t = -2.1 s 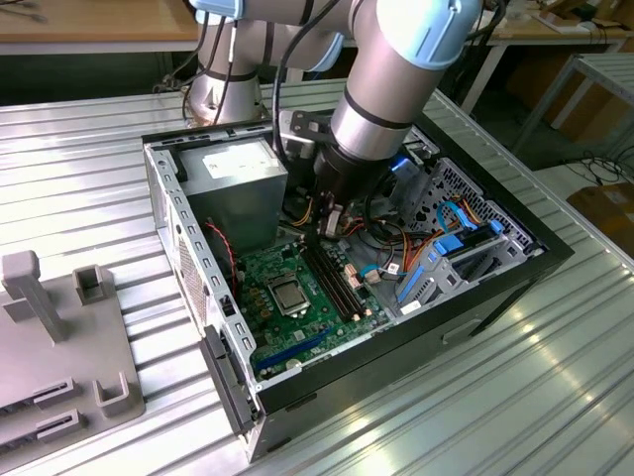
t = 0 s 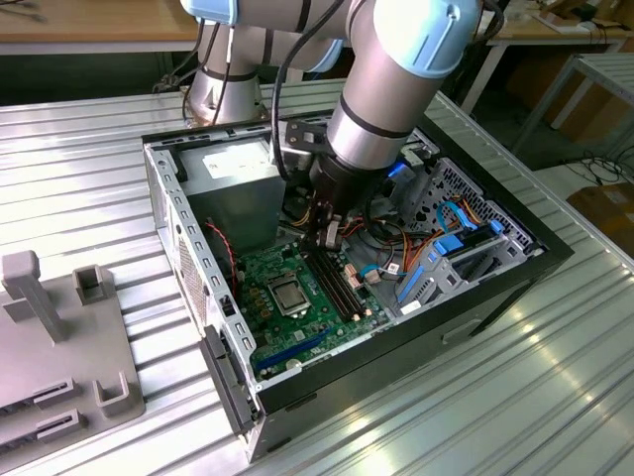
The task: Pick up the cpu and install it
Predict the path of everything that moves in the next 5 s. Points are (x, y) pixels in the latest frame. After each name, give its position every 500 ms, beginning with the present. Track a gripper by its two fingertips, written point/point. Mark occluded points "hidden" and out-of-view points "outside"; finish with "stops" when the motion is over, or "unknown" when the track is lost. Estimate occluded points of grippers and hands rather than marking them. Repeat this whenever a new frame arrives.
gripper: (309, 249)/(309, 249) (310, 251)/(310, 252) (312, 255)/(312, 255) (313, 258)/(313, 259) (313, 262)/(313, 263) (313, 266)/(313, 266) (314, 269)/(314, 269) (315, 273)/(315, 273) (316, 275)/(316, 276) stops

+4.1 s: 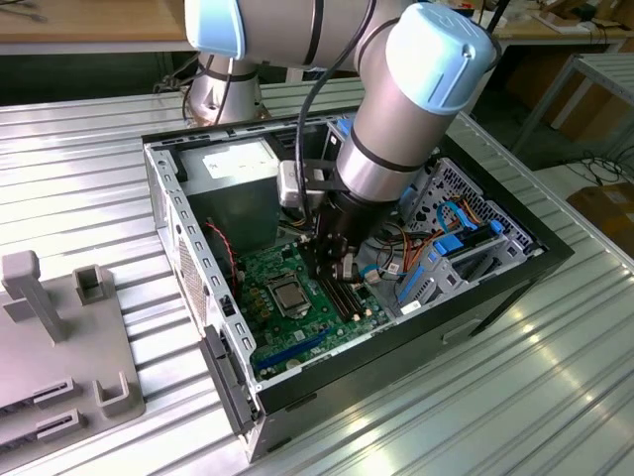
gripper: (316, 276)/(316, 277) (316, 279)/(316, 280) (316, 281)/(316, 281) (316, 281)/(316, 282) (315, 283)/(315, 283) (314, 285)/(315, 285) (314, 287)/(314, 287) (314, 288)/(314, 289) (314, 291)/(314, 292) stops

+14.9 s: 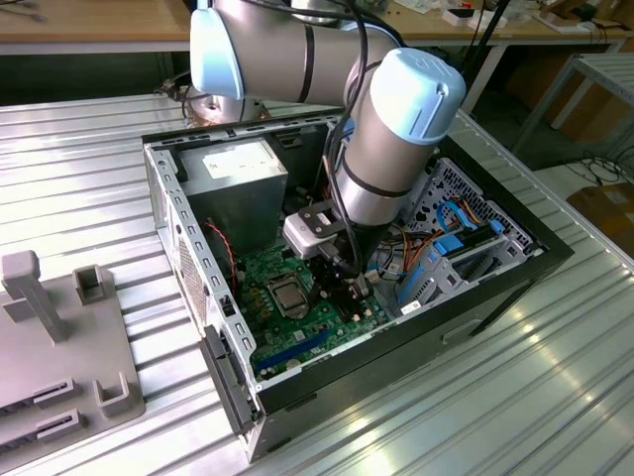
gripper: (317, 299)/(317, 299) (317, 300)/(317, 300) (318, 301)/(318, 301) (319, 301)/(320, 301) (320, 301)/(320, 301) (320, 301)/(321, 301) (321, 299)/(322, 299) (318, 296)/(318, 296) (309, 296)/(310, 296) (298, 296)/(299, 296) (298, 296)/(298, 296)

